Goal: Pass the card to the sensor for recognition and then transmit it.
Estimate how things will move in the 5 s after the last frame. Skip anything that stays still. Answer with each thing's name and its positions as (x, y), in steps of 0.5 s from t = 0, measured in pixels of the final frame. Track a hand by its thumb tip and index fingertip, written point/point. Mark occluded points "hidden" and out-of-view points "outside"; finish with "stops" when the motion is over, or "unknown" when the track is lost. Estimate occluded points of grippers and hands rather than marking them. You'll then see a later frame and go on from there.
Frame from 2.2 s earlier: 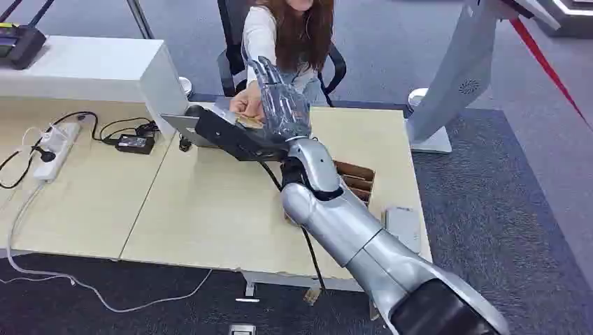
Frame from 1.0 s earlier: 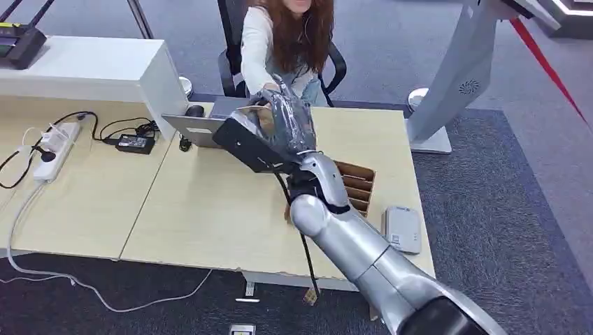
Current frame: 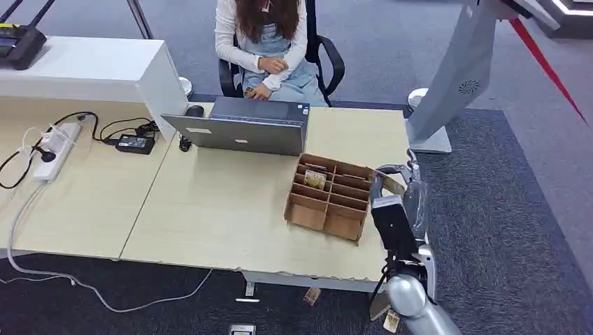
tan card: (388, 182) (386, 201) (380, 221) (378, 227) (379, 219) (383, 208) (387, 206) (393, 207) (394, 215) (394, 218) (398, 176)
five-fingered robot hand: (377, 179)/(379, 169) (378, 197)/(380, 190) (370, 216)/(371, 210) (366, 221)/(368, 216) (369, 215)/(371, 209) (375, 205)/(374, 198) (380, 204)/(379, 197) (386, 205)/(385, 199) (387, 213)/(387, 206) (386, 217)/(387, 211) (391, 174)/(392, 166)

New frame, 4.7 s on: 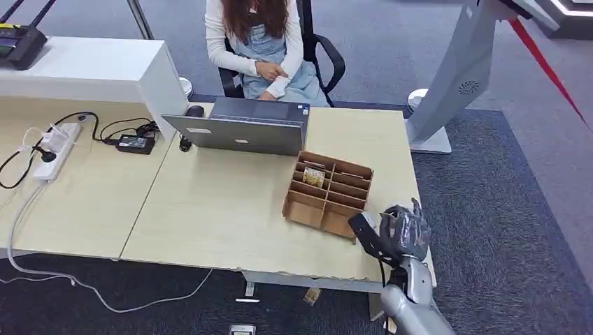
tan card: (394, 218) (401, 147) hidden hidden hidden (268, 86) (263, 88) hidden (268, 89) (271, 78) (276, 59)
five-fingered robot hand: (385, 217)/(386, 211) (395, 145)/(396, 136) (342, 111)/(340, 95) (289, 78)/(285, 54) (257, 68)/(255, 44) (262, 89)/(263, 70) (262, 102)/(264, 71) (265, 113)/(265, 65) (289, 148)/(292, 85) (317, 166)/(324, 94) (342, 159)/(350, 85)
human hand on the left: (282, 68)/(286, 76) (282, 68)/(286, 76) outside outside outside (259, 83)/(257, 97) (257, 85)/(256, 95) (264, 73)/(263, 83) (259, 28)/(255, 33) (253, 6)/(249, 10) (261, 14)/(258, 19)
human hand on the right: (259, 95)/(258, 100) (259, 95)/(258, 100) outside outside outside outside outside outside (269, 87)/(266, 95) (272, 76)/(268, 84) (277, 58)/(270, 64)

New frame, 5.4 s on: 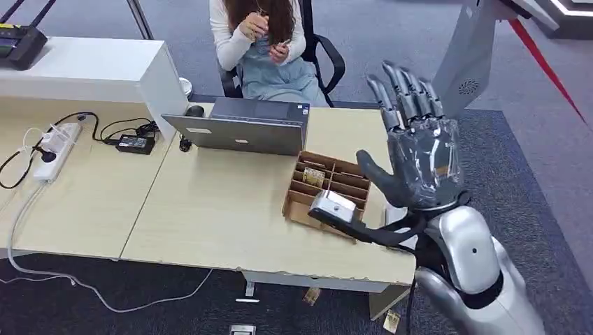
tan card: (281, 43) (270, 78) (265, 91) (264, 91) (264, 92) (263, 92) hidden hidden hidden hidden hidden
five-fingered robot hand: (361, 155)/(372, 79) (322, 145)/(295, 75) (297, 144)/(262, 87) (295, 147)/(270, 105) (302, 145)/(283, 106) (311, 142)/(294, 102) (321, 147)/(308, 112) (331, 152)/(323, 122) (338, 157)/(332, 127) (340, 159)/(334, 127) (332, 167)/(321, 126)
human hand on the left: (267, 19)/(265, 27) (258, 6)/(253, 8) (254, 1)/(249, 0) (255, 2)/(250, 0) (256, 3)/(252, 0) (261, 10)/(256, 6) (271, 35)/(269, 36) (281, 60)/(282, 66) (287, 75)/(289, 84) stops
human hand on the right: (281, 43)/(272, 49) (270, 75)/(264, 83) (265, 88)/(261, 96) (265, 88)/(261, 96) (264, 88)/(260, 96) (263, 88)/(259, 96) (260, 91)/(257, 97) (258, 93)/(256, 98) stops

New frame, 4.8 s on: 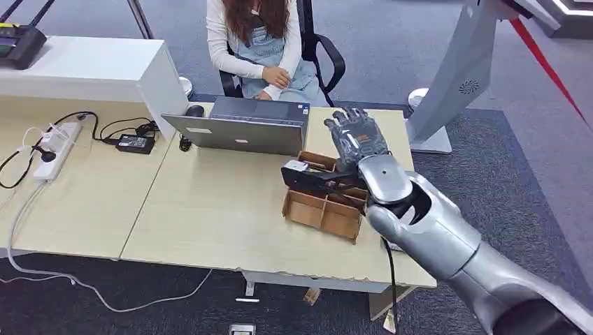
five-fingered robot hand: (336, 163)/(326, 121) (325, 174)/(313, 134) (322, 179)/(309, 140) (333, 171)/(331, 124) (338, 175)/(337, 126) (338, 181)/(338, 133) (340, 181)/(344, 137) (340, 181)/(342, 139) (346, 189)/(347, 155) (352, 195)/(350, 171) (354, 193)/(348, 175)
human hand on the right: (257, 94)/(255, 99) (257, 94)/(255, 99) (255, 93)/(253, 99) (266, 81)/(267, 86) (298, 21)/(306, 27) (280, 2)/(277, 0) (277, 2)/(275, 0) outside outside (271, 3)/(268, 0) (266, 22)/(265, 14)

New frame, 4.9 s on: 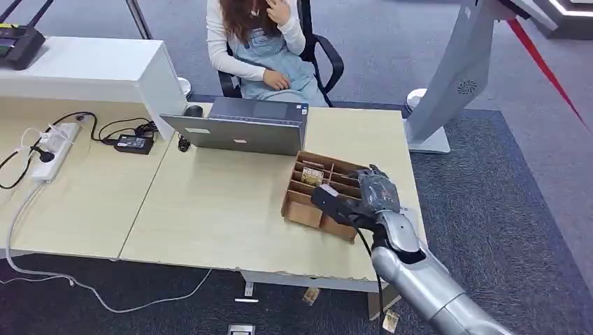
yellow printed card: (352, 176) (352, 178) (350, 179) (342, 177) (335, 175) (335, 175) (335, 175) hidden hidden hidden hidden
five-fingered robot hand: (354, 193)/(347, 175) (353, 189)/(349, 176) (350, 186)/(348, 174) (340, 182)/(339, 169) (331, 180)/(329, 167) (331, 180)/(330, 167) (331, 180)/(331, 162) (330, 180)/(335, 141) (331, 180)/(337, 135) (335, 183)/(341, 143) (352, 190)/(354, 172)
human hand on the right: (269, 10)/(268, 0) (255, 67)/(253, 69) (252, 90)/(252, 98) stops

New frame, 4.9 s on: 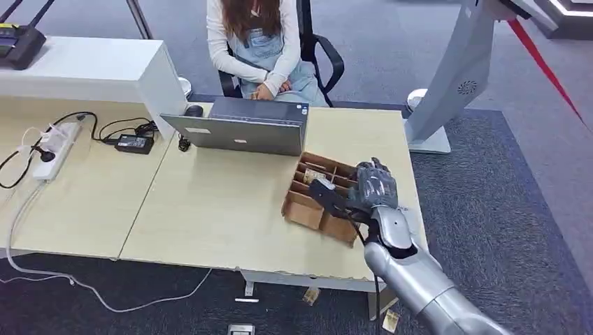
yellow printed card: hidden hidden hidden hidden (346, 161) (312, 99) (279, 38) (229, 76) (221, 96) (263, 94) (313, 86)
five-fingered robot hand: (350, 191)/(353, 172) (358, 186)/(359, 172) (358, 187)/(359, 173) (358, 188)/(359, 173) (345, 164)/(345, 148) (312, 99)/(310, 83) (278, 34)/(275, 18) (226, 71)/(224, 53) (218, 91)/(216, 73) (259, 91)/(258, 75) (310, 85)/(309, 70)
human hand on the left: (288, 83)/(290, 90) (287, 84)/(289, 90) (287, 84)/(289, 90) (287, 84)/(289, 90) (286, 84)/(288, 90) outside outside (193, 48)/(188, 83) (208, 64)/(201, 97) (254, 79)/(248, 102) (305, 81)/(303, 94)
human hand on the right: (256, 91)/(256, 98) (256, 91)/(256, 98) (256, 91)/(256, 98) (255, 91)/(255, 98) (253, 91)/(253, 98) outside outside (284, 95)/(283, 101) (286, 96)/(286, 101) (288, 96)/(289, 101) outside

